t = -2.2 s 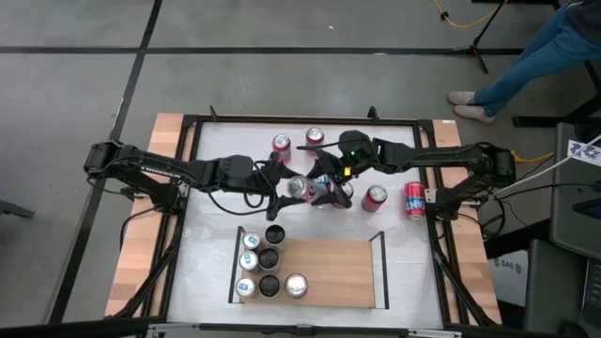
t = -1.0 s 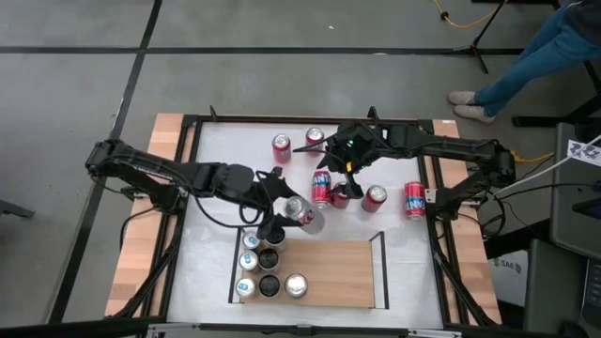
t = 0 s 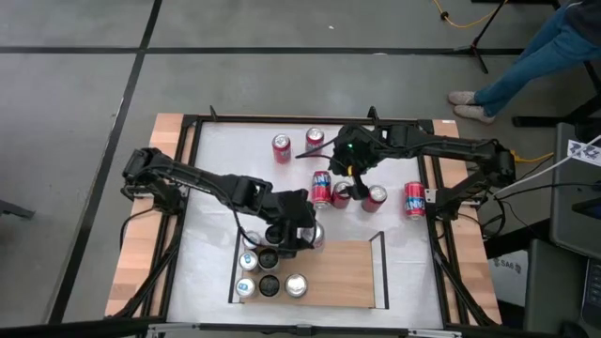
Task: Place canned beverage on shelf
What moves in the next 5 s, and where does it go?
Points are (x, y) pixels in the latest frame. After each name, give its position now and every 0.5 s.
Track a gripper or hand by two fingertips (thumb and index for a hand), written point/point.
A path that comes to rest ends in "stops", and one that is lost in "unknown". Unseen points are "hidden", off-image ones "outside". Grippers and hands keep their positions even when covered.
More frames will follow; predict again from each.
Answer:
silver beverage can: (312, 235) (306, 239) (304, 241) (303, 244) (309, 244) (316, 245) stops
robot's left gripper: (317, 224)/(314, 244) (312, 229)/(308, 249) (311, 231)/(307, 251) (307, 234)/(304, 253) (317, 233)/(313, 252) (324, 234)/(320, 253) (319, 235)/(315, 255) (320, 234)/(316, 256) stops
robot's right gripper: (337, 194)/(329, 171) (337, 206)/(328, 182) (340, 231)/(329, 208) (331, 238)/(321, 215) (327, 234)/(318, 210) (334, 233)/(326, 210) stops

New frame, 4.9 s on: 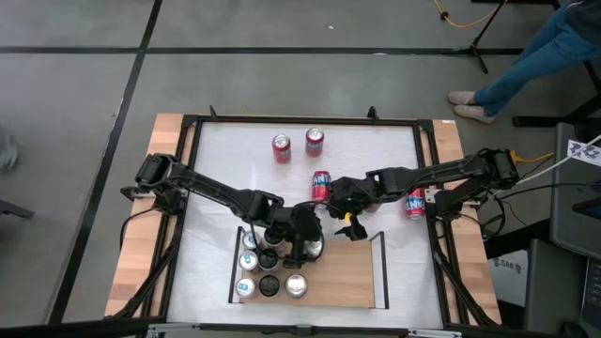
silver beverage can: (314, 247) (315, 248) (316, 249) (316, 249) (313, 251) (308, 256) (305, 260) stops
human hand on the left: outside outside outside outside outside outside outside (40, 41)/(41, 53) (117, 29)/(118, 43) (181, 13)/(186, 27) (233, 22)/(242, 36)
robot's left gripper: (321, 235)/(315, 260) (322, 236)/(315, 262) (316, 215)/(309, 242) (287, 183)/(282, 210) (280, 191)/(276, 216) stops
robot's right gripper: (335, 233)/(327, 210) (335, 233)/(327, 210) (332, 231)/(324, 208) (327, 234)/(322, 210) (324, 241)/(319, 217) (312, 249)/(308, 225) (313, 250)/(309, 226) (323, 250)/(319, 227) (327, 260)/(321, 236) (329, 266)/(322, 242) (324, 268)/(318, 243)

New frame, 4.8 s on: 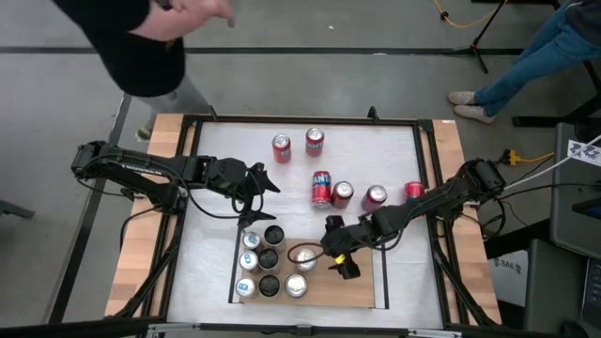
silver beverage can: (305, 260) (305, 260) (299, 254) stops
human hand on the left: (224, 11)/(232, 26) (247, 38)/(257, 51) (245, 44)/(258, 52) (263, 43)/(270, 54) (280, 43)/(281, 56) (226, 67)/(222, 81) (191, 56)/(198, 65) (174, 44)/(189, 48) (193, 22)/(208, 23) (222, 1)/(237, 3) (253, 3)/(267, 5)
robot's left gripper: (280, 193)/(276, 217) (281, 193)/(276, 217) (281, 193)/(276, 217) (281, 191)/(277, 216) (281, 172)/(280, 198) (273, 154)/(274, 180) stops
robot's right gripper: (328, 268)/(321, 243) (319, 268)/(314, 243) (307, 264)/(304, 239) (307, 262)/(304, 236) (315, 240)/(312, 213) (315, 181)/(316, 156) (314, 145)/(318, 123) (310, 140)/(315, 120) (312, 141)/(317, 120) (314, 145)/(319, 125) (309, 149)/(314, 130)

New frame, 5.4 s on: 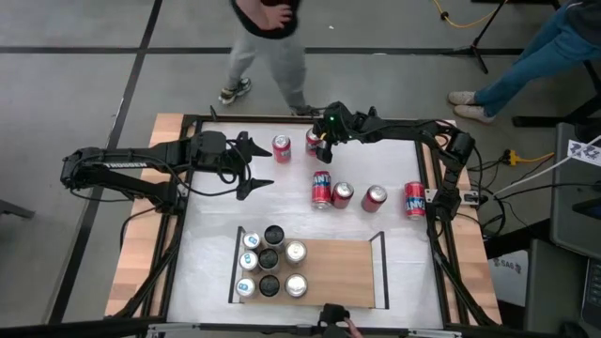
red soda can: (315, 142) (315, 143) (312, 146) (309, 145) (309, 152) (320, 194) (331, 228) (333, 253) (326, 259) (325, 263) (325, 267)
human hand on the left: (277, 5)/(291, 8) (317, 17)/(347, 36) (426, 59)/(437, 71) outside outside outside outside outside outside outside outside
robot's right gripper: (310, 150)/(315, 131) (310, 148)/(314, 133) (309, 150)/(312, 136) (307, 143)/(309, 127) (307, 154)/(307, 135) (315, 204)/(314, 182) (330, 237)/(331, 214) (326, 265)/(327, 241) (322, 271)/(323, 248) (327, 280)/(328, 257) (328, 280)/(326, 259)

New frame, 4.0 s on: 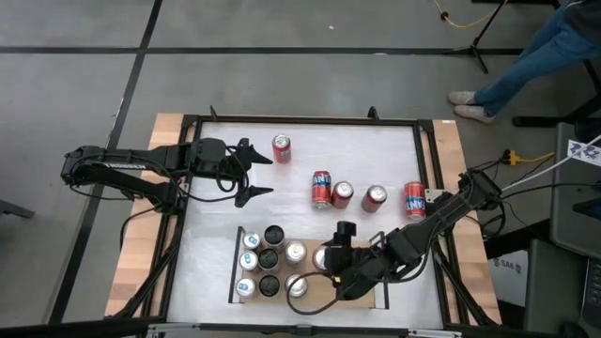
red soda can: (326, 259) (325, 263) (325, 267) (323, 270) (321, 271) (321, 271) (322, 270) (322, 270) (321, 256) (316, 246) (310, 239)
robot's right gripper: (322, 271)/(323, 248) (327, 280)/(328, 257) (328, 280)/(326, 259) (322, 280)/(321, 259) (320, 281)/(319, 260) (320, 281)/(319, 260) (321, 280)/(320, 259) (321, 280)/(319, 259) (319, 270)/(318, 249) (314, 252)/(313, 232) (308, 238)/(307, 218)

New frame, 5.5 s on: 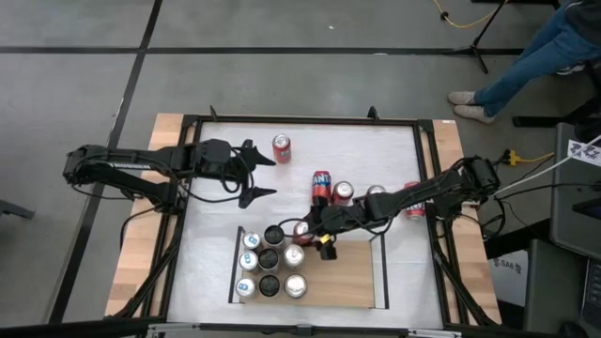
robot's left gripper: (276, 165)/(276, 191) (287, 176)/(287, 201) (287, 176)/(287, 201) (287, 176)/(287, 201) (289, 182)/(288, 207) (297, 184)/(297, 209) stops
robot's right gripper: (302, 243)/(300, 223) (302, 243)/(300, 224) (305, 242)/(303, 223) (305, 243)/(303, 223) (305, 245)/(303, 225) (307, 247)/(304, 228) (306, 247)/(304, 228) (307, 248)/(303, 227) (307, 250)/(303, 225) (306, 252)/(302, 227) (307, 256)/(301, 231)

